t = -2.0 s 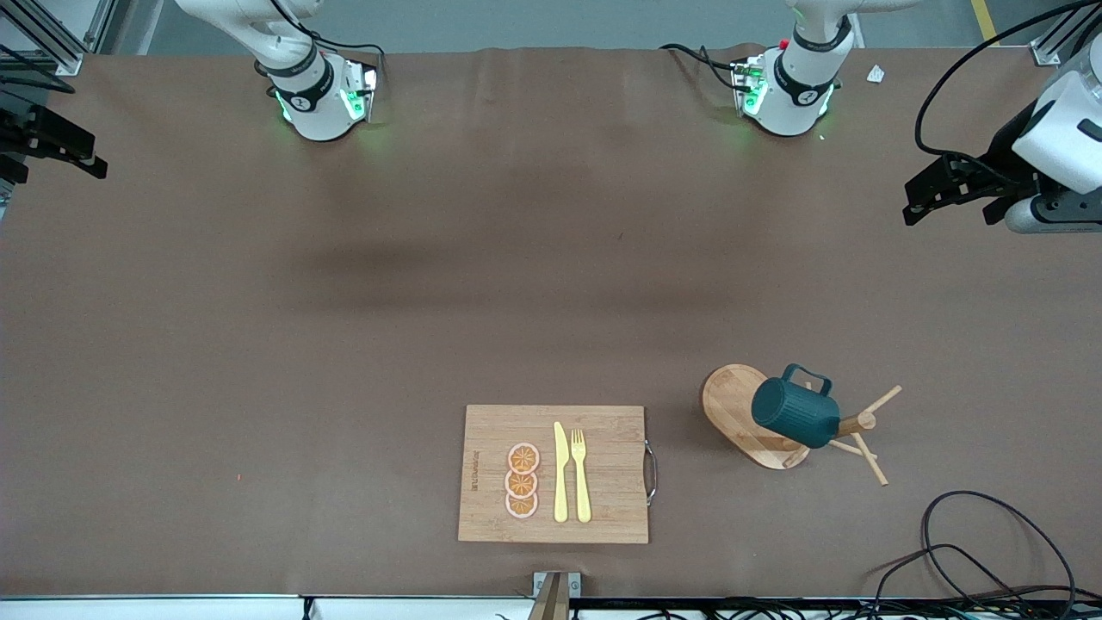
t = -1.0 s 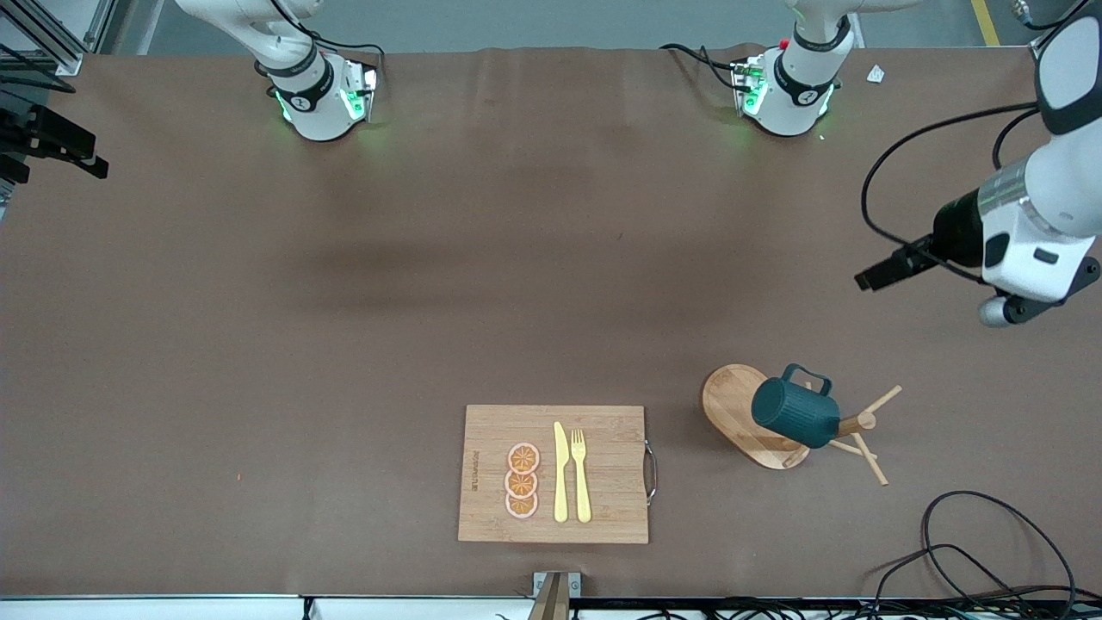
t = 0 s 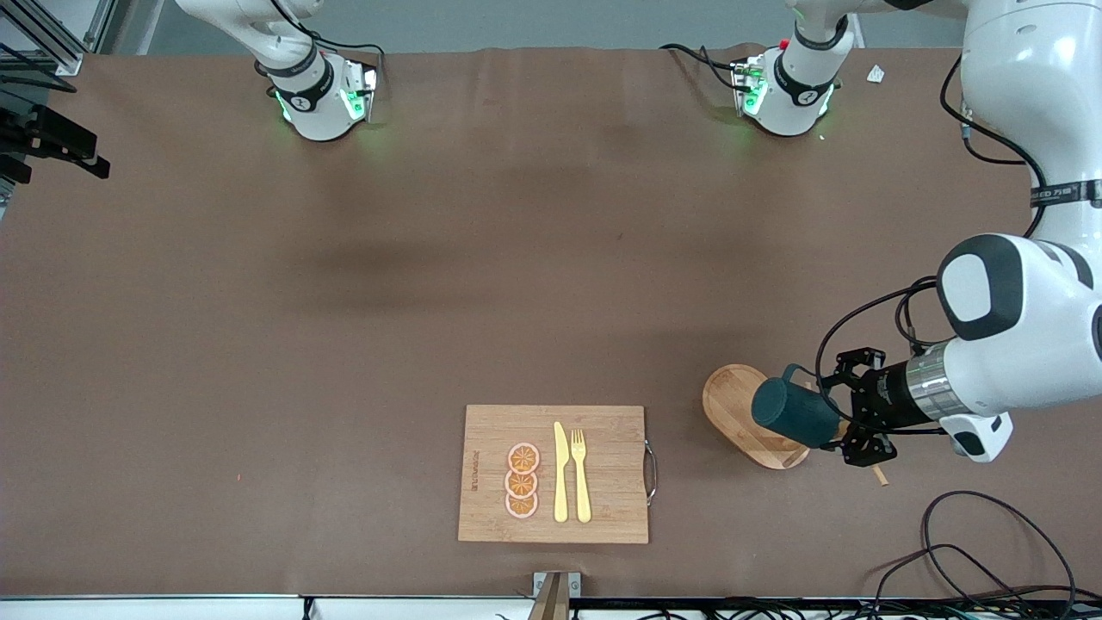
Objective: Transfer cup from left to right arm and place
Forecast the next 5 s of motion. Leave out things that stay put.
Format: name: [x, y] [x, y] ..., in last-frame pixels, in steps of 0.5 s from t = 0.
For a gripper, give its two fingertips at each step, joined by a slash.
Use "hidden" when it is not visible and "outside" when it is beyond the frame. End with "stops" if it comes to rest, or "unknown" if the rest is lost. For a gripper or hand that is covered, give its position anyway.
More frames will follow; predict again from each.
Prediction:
dark teal cup: [796, 410] [796, 410] [795, 410] [789, 410] [762, 398] [677, 358] [588, 316] [519, 294] [485, 296] [484, 293] [484, 274]
robot's left gripper: [826, 446]/[821, 387] [804, 445]/[801, 387] [788, 441]/[788, 385] [786, 439]/[788, 389] [762, 426]/[766, 375] [666, 380]/[684, 334] [549, 315]/[592, 288] [485, 291]/[532, 279] [463, 295]/[505, 291] [466, 294]/[505, 292] [465, 279]/[503, 277]

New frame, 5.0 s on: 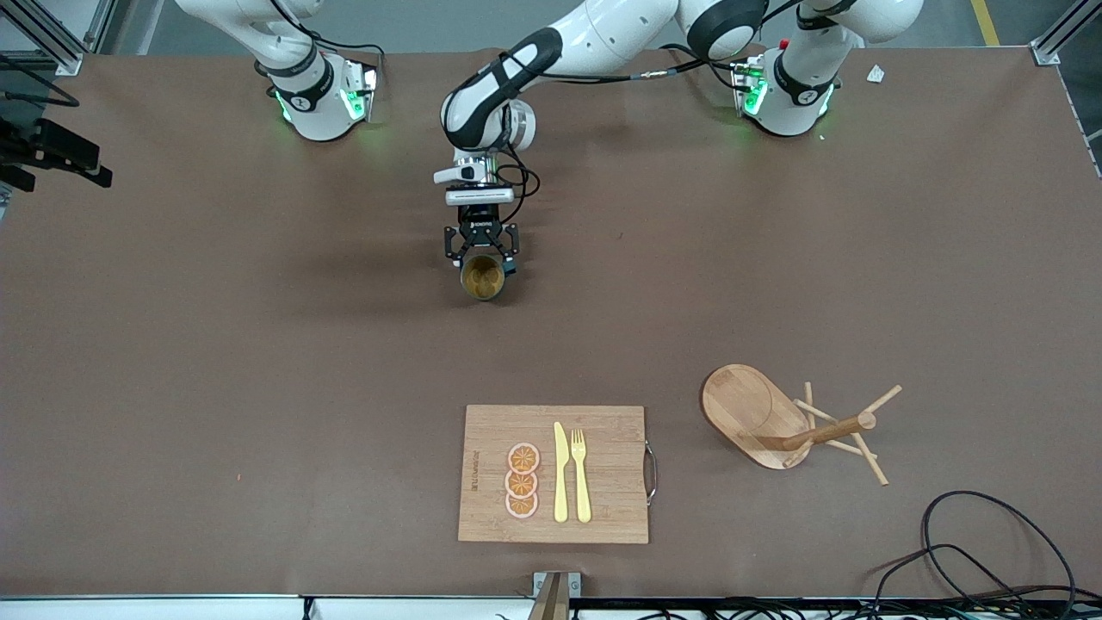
robot's left gripper: [465, 279]/[503, 277] [472, 269]/[512, 260] [471, 243]/[507, 222] [474, 241]/[516, 212] [573, 287]/[629, 263] [727, 306]/[797, 298] [882, 289]/[958, 296] [921, 292]/[996, 297] [957, 272]/[1035, 272] [954, 247]/[1033, 248] [949, 246]/[1028, 248]
robot's right gripper: [36, 185]/[108, 181] [53, 213]/[122, 209] [83, 270]/[147, 268] [99, 288]/[160, 290] [161, 274]/[210, 299] [276, 253]/[314, 294] [407, 210]/[427, 258] [471, 194]/[472, 239] [491, 202]/[488, 244] [495, 228]/[494, 244] [485, 236]/[485, 238]

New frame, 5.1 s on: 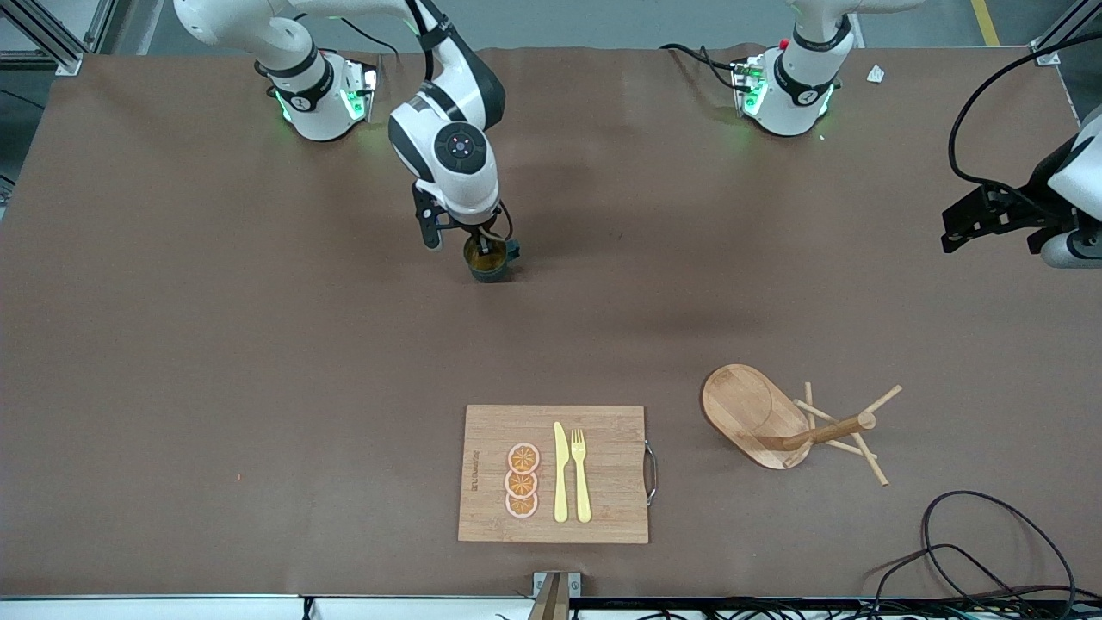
dark teal cup: [489, 257] [461, 258] [405, 264] [333, 278] [276, 291] [251, 300] stops
robot's right gripper: [481, 236]/[481, 238] [445, 243]/[447, 244] [380, 261]/[382, 261] [306, 284]/[308, 284] [240, 308]/[242, 307] [224, 320]/[225, 318] [238, 324]/[238, 322] [242, 326]/[243, 324] [234, 332]/[247, 301] [198, 314]/[235, 278] [154, 293]/[208, 270]

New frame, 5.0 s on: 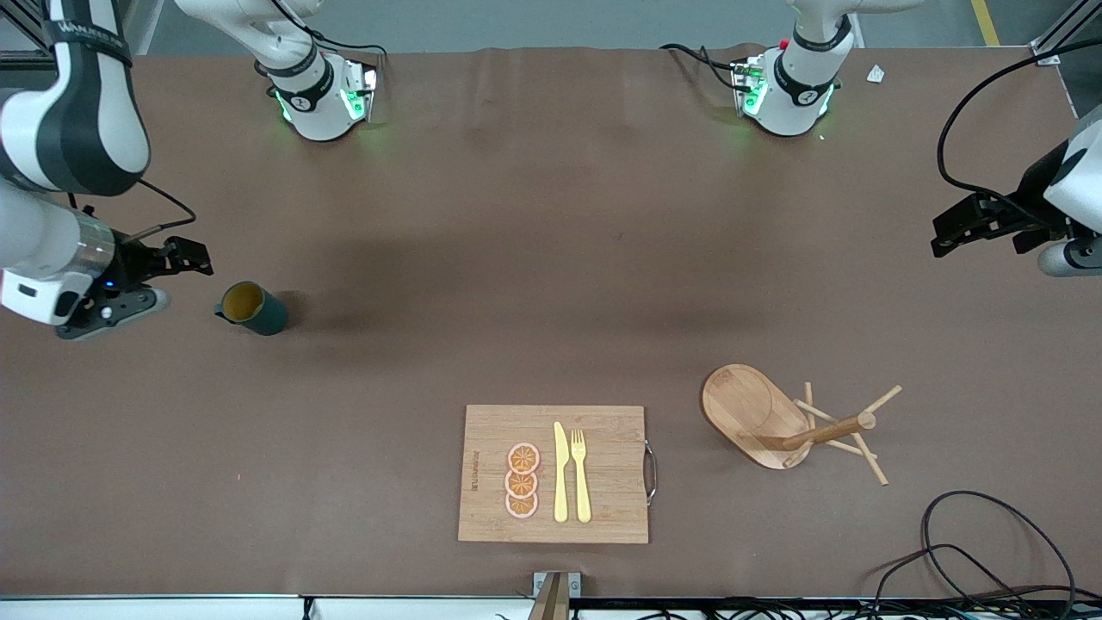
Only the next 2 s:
robot's right gripper: [153, 292]/[207, 270] [115, 255]/[178, 253] [67, 242]/[134, 245] [38, 233]/[108, 238] [38, 227]/[108, 233]

